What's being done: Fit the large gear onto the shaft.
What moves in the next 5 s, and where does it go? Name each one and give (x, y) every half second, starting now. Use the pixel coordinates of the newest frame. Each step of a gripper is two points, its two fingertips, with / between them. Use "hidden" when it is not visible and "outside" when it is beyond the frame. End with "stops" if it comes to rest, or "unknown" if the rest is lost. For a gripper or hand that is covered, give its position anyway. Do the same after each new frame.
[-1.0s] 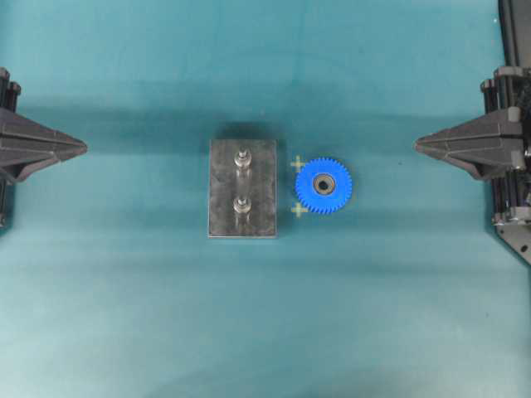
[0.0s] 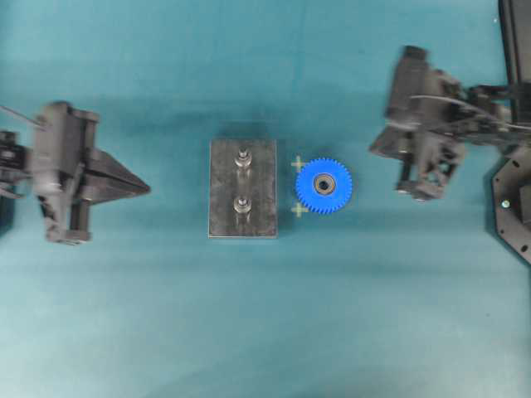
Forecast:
large blue gear: (324, 186) (324, 186) (324, 186) (324, 186) (321, 183) (308, 168) (267, 150) (247, 147) (243, 149) stops
robot's left gripper: (146, 188)/(146, 190) (166, 193)/(166, 194) (170, 193)/(170, 195) (171, 194)/(170, 195) (177, 195)/(176, 196) (181, 198)/(181, 200) (179, 199)/(179, 201) (175, 203)/(175, 205) stops
robot's right gripper: (379, 151)/(379, 151) (348, 176)/(353, 140) (325, 182)/(333, 137) (325, 189)/(331, 144) (326, 184)/(330, 158) (319, 168)/(323, 144) (267, 140)/(273, 115) (247, 142)/(252, 117) (245, 143)/(249, 119) (244, 144)/(249, 120) (242, 148)/(249, 115)

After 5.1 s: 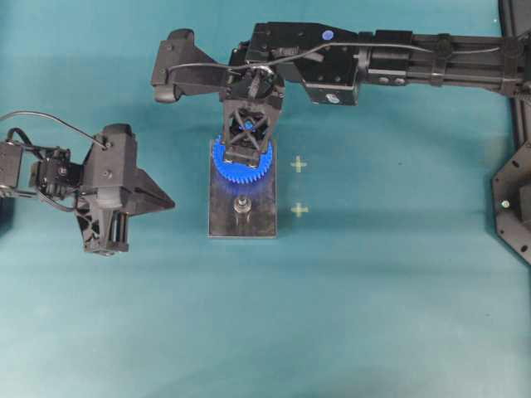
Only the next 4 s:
robot's right gripper: (243, 149)/(249, 115) (255, 166)/(260, 132) (252, 165)/(257, 130) (244, 170)/(248, 136) (272, 166)/(277, 130) (300, 178)/(306, 140) (297, 180)/(303, 142) (296, 197)/(300, 158) (301, 198)/(304, 160)

